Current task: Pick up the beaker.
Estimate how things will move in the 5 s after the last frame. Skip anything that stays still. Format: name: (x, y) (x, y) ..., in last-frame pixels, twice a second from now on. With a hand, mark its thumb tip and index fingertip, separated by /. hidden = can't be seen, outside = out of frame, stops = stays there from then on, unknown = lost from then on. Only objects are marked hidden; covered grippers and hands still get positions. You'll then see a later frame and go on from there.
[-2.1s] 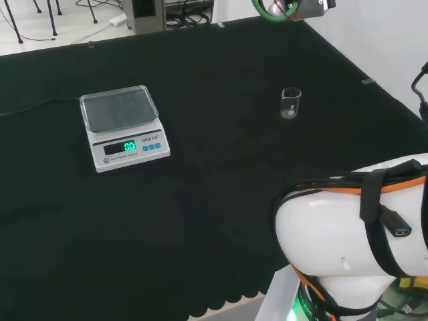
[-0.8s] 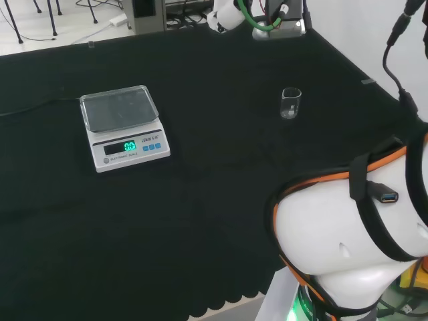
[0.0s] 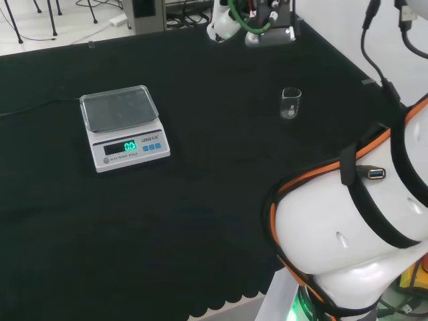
white robot hand: (214, 35)/(238, 16) (226, 45)/(249, 24) (236, 49)/(259, 28) (248, 49)/(273, 30) (259, 52)/(284, 34) (268, 58)/(293, 41) (278, 64)/(302, 47) (275, 73)/(301, 56) (277, 84)/(301, 65) (278, 92)/(301, 72) (277, 99)/(300, 79)

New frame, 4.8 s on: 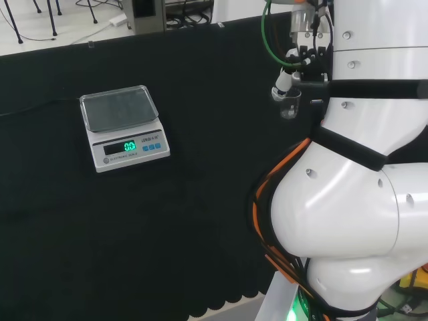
white robot hand: (278, 96)/(301, 76) (276, 103)/(299, 83) (277, 107)/(299, 87) (276, 103)/(298, 84) (276, 99)/(298, 81) (283, 101)/(302, 84) (282, 105)/(301, 87) (283, 107)/(297, 91) (286, 107)/(294, 94) stops

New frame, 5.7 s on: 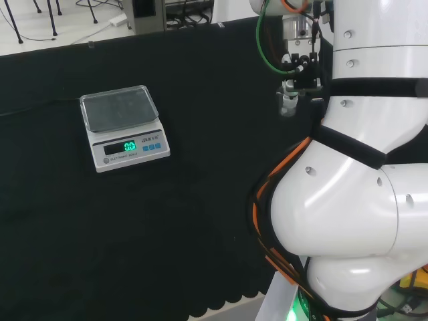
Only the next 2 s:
small clear glass beaker: (288, 102) (285, 94) (284, 85) (284, 72) (279, 63)
white robot hand: (287, 108)/(289, 92) (285, 101)/(287, 84) (284, 93)/(285, 76) (283, 81)/(285, 63) (278, 71)/(281, 54)

